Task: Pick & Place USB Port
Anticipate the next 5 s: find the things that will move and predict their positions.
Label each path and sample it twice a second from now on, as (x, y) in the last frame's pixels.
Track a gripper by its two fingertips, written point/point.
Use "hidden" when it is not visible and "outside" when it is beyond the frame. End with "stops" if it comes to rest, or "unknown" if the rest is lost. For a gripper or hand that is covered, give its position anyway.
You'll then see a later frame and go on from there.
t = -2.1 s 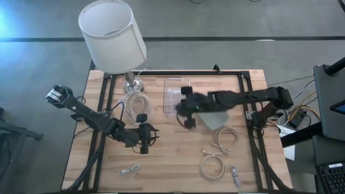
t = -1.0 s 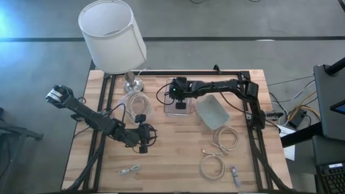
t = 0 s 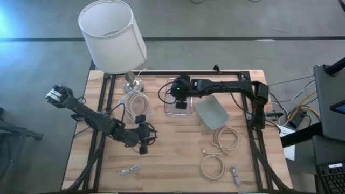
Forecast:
bundled silver USB cable: (130, 170) (130, 170) hidden hidden (137, 165) (151, 152) (161, 143) (163, 139) (164, 138) (165, 137) (168, 134)
robot's left gripper: (157, 131)/(158, 137) (151, 145)/(151, 151) (134, 162)/(135, 168) (129, 171)/(130, 176) (141, 162)/(141, 163) (157, 144)/(157, 145) (160, 142)/(160, 143) (161, 139)/(161, 140) (163, 139)/(164, 140) stops
robot's right gripper: (176, 95)/(176, 91) (174, 106)/(174, 101) (174, 124)/(173, 118) (173, 128)/(172, 122) (168, 140)/(166, 134) (167, 146)/(164, 140) (168, 143)/(166, 137) (166, 146)/(163, 140) (168, 142)/(166, 136) (167, 139)/(167, 138) (171, 134)/(171, 134)

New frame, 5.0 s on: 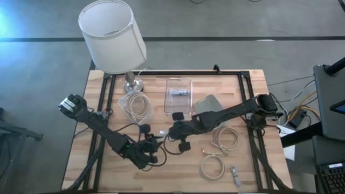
bundled silver USB cable: (168, 134) (175, 117) (178, 95) (178, 100) (178, 103) stops
robot's left gripper: (163, 137)/(164, 140) (163, 137)/(164, 142) (163, 138)/(164, 143) (163, 138)/(164, 143) (163, 138)/(164, 143) (163, 138)/(164, 143) (163, 138)/(164, 143) (164, 135)/(165, 139) (166, 124)/(168, 128) (168, 121)/(170, 125) (168, 121)/(170, 125)
robot's right gripper: (171, 134)/(171, 134) (177, 119)/(177, 118) (178, 100)/(178, 100) (176, 104)/(176, 103) (176, 103)/(176, 99) (183, 110)/(183, 105) (194, 136)/(194, 131) (216, 163)/(218, 158) (235, 175)/(239, 172) (236, 174)/(239, 172) (234, 167)/(236, 166)

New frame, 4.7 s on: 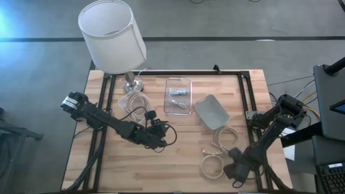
robot's right gripper: (236, 171)/(239, 170) (234, 166)/(235, 166) (237, 166)/(237, 166) (228, 155)/(228, 155) (215, 137)/(215, 137) (194, 113)/(194, 113) (176, 103)/(176, 103) (177, 106)/(177, 106) (177, 108)/(178, 106) (176, 108)/(177, 105) (176, 106)/(177, 102)

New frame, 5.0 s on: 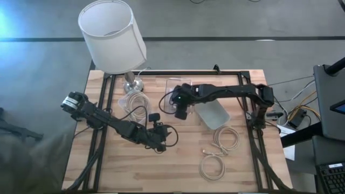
coiled beige cable: (226, 140) (226, 140) (226, 140) (226, 140) (226, 139) (225, 138) (220, 137) (213, 138) (211, 122) (210, 109) (213, 108)
robot's right gripper: (176, 106)/(177, 102) (187, 112)/(188, 109) (200, 135)/(201, 132) (217, 147)/(219, 144) (220, 149)/(222, 146) (220, 147)/(222, 145) (216, 149)/(217, 148) (209, 154)/(210, 153) (203, 140)/(203, 138) (208, 120)/(209, 118) (207, 116)/(208, 115)

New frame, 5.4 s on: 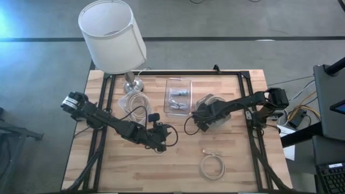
coiled beige cable: (216, 108) (215, 115) stops
coiled beige cable: (212, 166) (212, 166) (212, 166) (212, 166) (212, 166) (212, 162) (205, 157) (202, 136) (202, 117) (204, 112) (208, 112)
robot's right gripper: (208, 117)/(210, 115) (203, 119)/(205, 115) (199, 129)/(202, 125) (211, 155)/(213, 150) (215, 158)/(217, 155) (213, 154)/(215, 152) (210, 156)/(210, 156) (209, 125)/(209, 125) (210, 107)/(210, 107) (214, 106)/(214, 106) (224, 107)/(224, 106)

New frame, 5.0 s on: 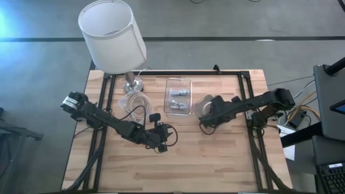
robot's left gripper: (172, 127)/(173, 131) (172, 127)/(173, 131) (172, 127)/(173, 131) (167, 122)/(168, 127) (150, 112)/(151, 117) (143, 115)/(144, 119) (139, 115)/(140, 120) (137, 114)/(137, 119) (137, 111)/(138, 115) (140, 116)/(140, 120) (140, 121)/(139, 123)
robot's right gripper: (224, 107)/(224, 106) (221, 108)/(222, 107) (215, 108)/(219, 105) (211, 115)/(213, 112) (203, 125)/(204, 121) (211, 121)/(212, 117) (215, 121)/(215, 117) (219, 125)/(218, 121) (217, 118)/(217, 115) stops

